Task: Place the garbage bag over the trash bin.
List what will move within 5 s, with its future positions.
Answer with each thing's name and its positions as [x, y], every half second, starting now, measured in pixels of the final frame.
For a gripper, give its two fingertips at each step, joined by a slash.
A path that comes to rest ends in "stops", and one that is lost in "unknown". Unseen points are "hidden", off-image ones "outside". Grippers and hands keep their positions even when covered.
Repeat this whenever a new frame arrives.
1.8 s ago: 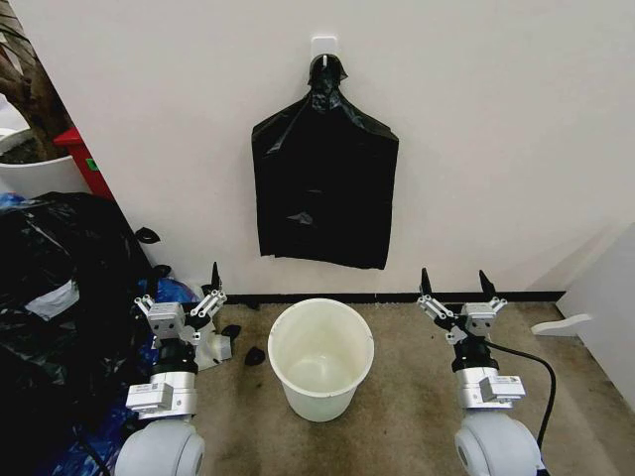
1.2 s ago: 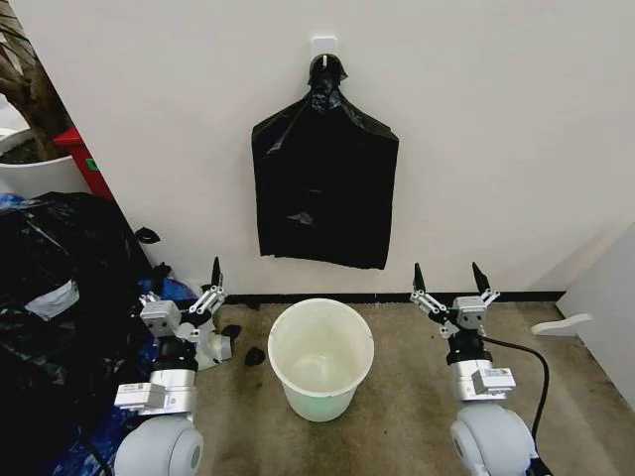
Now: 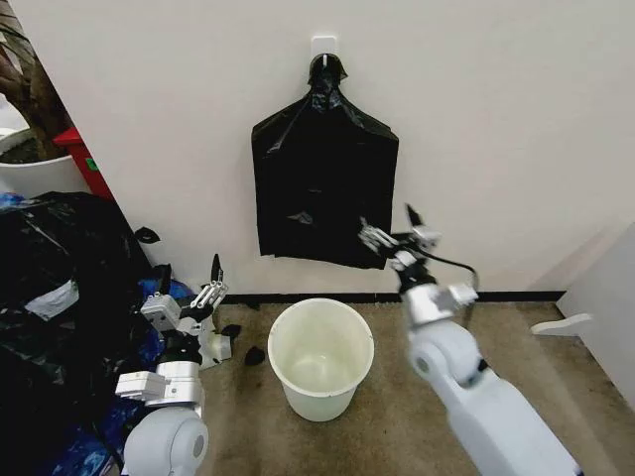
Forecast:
robot's left gripper: [170, 268]/[214, 258] [166, 264]/[209, 253] [165, 266]/[209, 256] [161, 266]/[205, 257] [160, 268]/[205, 258] [154, 267]/[200, 257] [158, 267]/[205, 259] [157, 269]/[204, 261] [157, 271]/[203, 263] [147, 273]/[194, 263] [147, 274]/[194, 264]
robot's right gripper: [395, 198]/[357, 199] [341, 134]/[311, 124] [335, 103]/[306, 89] [328, 90]/[315, 83] [326, 95]/[326, 95] [317, 158]/[317, 158] [317, 256]/[317, 256] [349, 212]/[345, 212] [349, 144]/[329, 123] [348, 131]/[319, 100] [343, 132]/[320, 111]

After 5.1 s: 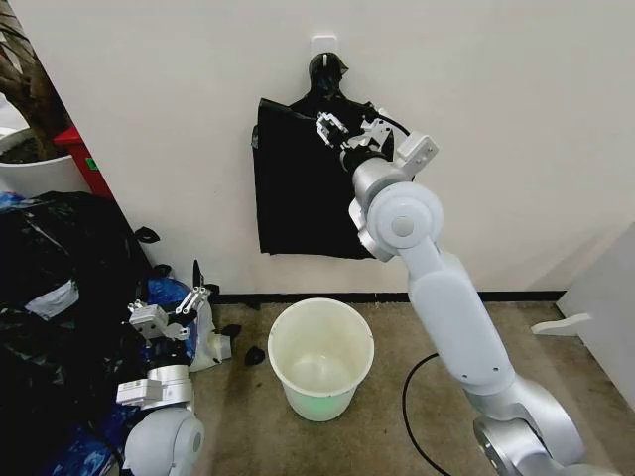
black garbage bag: [322, 178] [321, 177] [321, 180] [319, 188] [317, 195] [318, 193] [319, 189] [320, 186] [320, 185] [323, 187] [324, 190]
robot's left gripper: [146, 274]/[193, 264] [144, 275]/[191, 264] [139, 274]/[186, 263] [142, 275]/[190, 265] [140, 276]/[188, 265] [142, 278]/[190, 266] [146, 278]/[194, 267] [149, 278]/[196, 268] [147, 276]/[194, 266] [148, 276]/[194, 265] [187, 220]/[232, 229]
robot's right gripper: [342, 128]/[321, 109] [332, 132]/[330, 130] [323, 207]/[323, 207] [300, 280]/[300, 280] [293, 291]/[293, 291] [317, 288]/[302, 301] [364, 289]/[330, 294] [372, 235]/[330, 254] [366, 223]/[333, 238] [361, 208]/[348, 213] [348, 207]/[348, 207]

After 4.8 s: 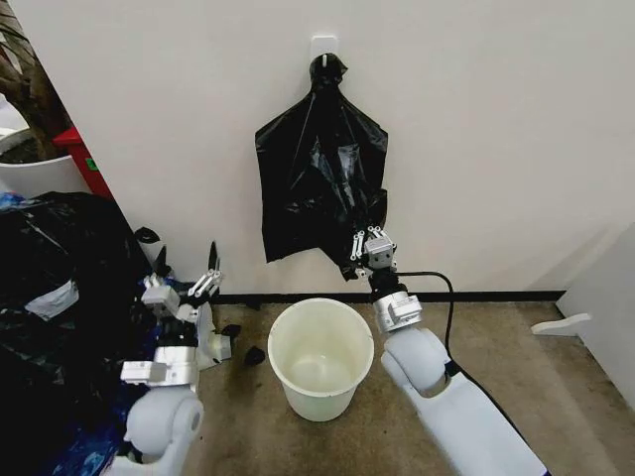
black garbage bag: [324, 187] [323, 195] [322, 198] [321, 197] [319, 200] [312, 215] [308, 234] [311, 253] [313, 273] [317, 290] [321, 303]
robot's left gripper: [165, 249]/[211, 245] [242, 188]/[283, 214] [287, 191]/[312, 229] [289, 193]/[304, 210] [283, 197]/[283, 197] [265, 211]/[265, 211] [218, 193]/[218, 193] [228, 185]/[228, 185] [255, 217]/[255, 217] [253, 239]/[253, 239] [263, 269]/[263, 269]
robot's right gripper: [354, 209]/[354, 210] [326, 198]/[326, 198] [320, 193]/[319, 193] [318, 193]/[318, 193] [321, 196]/[321, 196] [354, 245]/[354, 245] [381, 246]/[381, 246] [387, 228]/[387, 228] [376, 242]/[375, 242] [385, 252]/[385, 252] [378, 281]/[377, 281]

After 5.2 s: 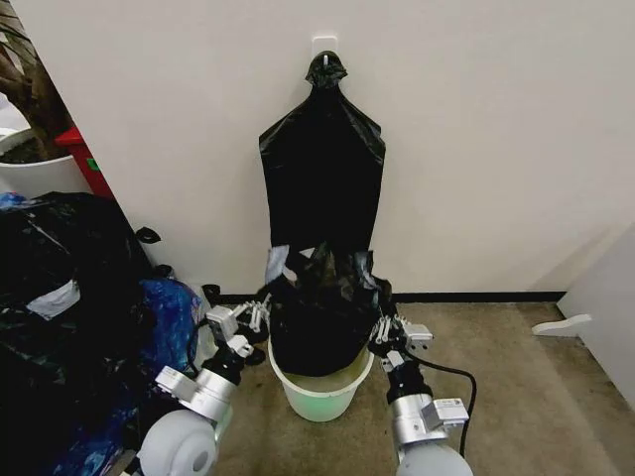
black garbage bag: [322, 307] [322, 317] [322, 327] [321, 339] [311, 357] [307, 368] [309, 369] [311, 369] [313, 371] [315, 373] [317, 375]
robot's left gripper: [271, 283]/[271, 283] [283, 312]/[283, 312] [263, 296]/[263, 296] [245, 329]/[245, 329] [228, 356]/[228, 356] [231, 397]/[231, 398] [242, 404]/[242, 404] [244, 406]/[245, 406] [247, 392]/[247, 392] [223, 391]/[241, 394] [189, 406]/[235, 412]
robot's right gripper: [381, 294]/[380, 294] [381, 342]/[381, 342] [379, 347]/[378, 347] [376, 381]/[376, 381] [366, 399]/[366, 399] [374, 411]/[374, 411] [379, 402]/[379, 402] [378, 390]/[378, 390] [383, 382]/[383, 383] [394, 394]/[374, 399] [424, 368]/[377, 377]

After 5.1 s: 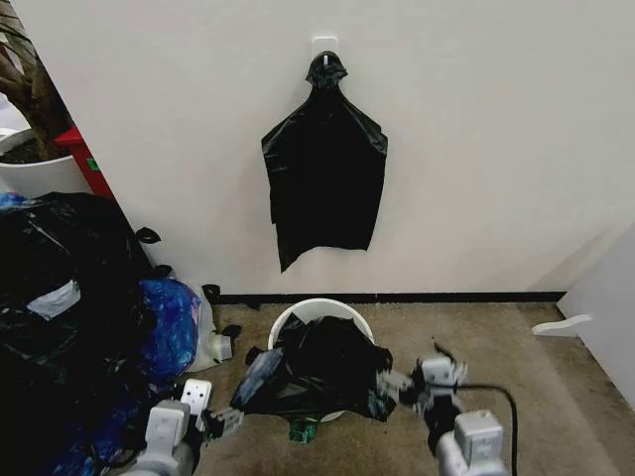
black garbage bag: [317, 375] [317, 375] [317, 375] [317, 374] [316, 376] [316, 376] [316, 376] [316, 375] [306, 367] [294, 350] [315, 338]
white plastic trash bin: [320, 358] [320, 358] [320, 358] [320, 358] [320, 360] [319, 359] [319, 359] [319, 359] [315, 355] [318, 348] [347, 347]
robot's left gripper: [191, 395]/[237, 400] [185, 321]/[231, 315] [146, 280]/[190, 266] [145, 289]/[188, 274] [130, 289]/[173, 272] [135, 296]/[177, 278] [139, 299]/[181, 281] [133, 300]/[175, 282] [138, 302]/[180, 285] [133, 306]/[175, 287] [139, 308]/[181, 288]
robot's right gripper: [428, 345]/[380, 352] [396, 267]/[357, 274] [335, 277]/[303, 291] [331, 290]/[310, 301] [327, 303]/[321, 305] [348, 300]/[347, 300] [336, 296]/[328, 299] [346, 297]/[323, 307] [350, 302]/[334, 310] [352, 306]/[350, 306] [402, 328]/[400, 327]

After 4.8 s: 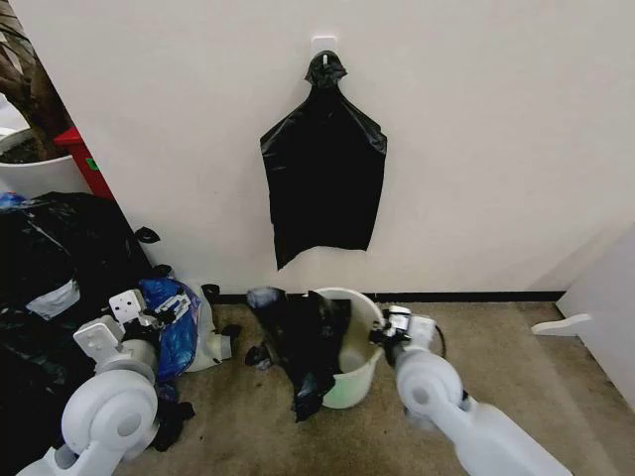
black garbage bag: [301, 342] [337, 331] [338, 330] [338, 330] [338, 329] [337, 328] [340, 326] [343, 325] stops
white plastic trash bin: [333, 346] [367, 348] [366, 347] [365, 347] [364, 347] stops
robot's left gripper: [135, 308]/[177, 288] [141, 307]/[183, 287] [138, 311]/[181, 290] [157, 314]/[198, 295] [162, 322]/[202, 304] [168, 325]/[207, 307] [181, 326]/[219, 309] [243, 300]/[277, 297] [303, 298]/[335, 310] [316, 314]/[347, 327] [309, 313]/[336, 324]
robot's right gripper: [381, 322]/[378, 321] [411, 349]/[409, 348] [424, 338]/[406, 330] [390, 290]/[350, 296] [369, 285]/[335, 300] [367, 303]/[353, 310] [369, 302]/[369, 302] [385, 299]/[385, 299] [389, 301]/[389, 301] [385, 303]/[385, 303] [382, 304]/[382, 304]

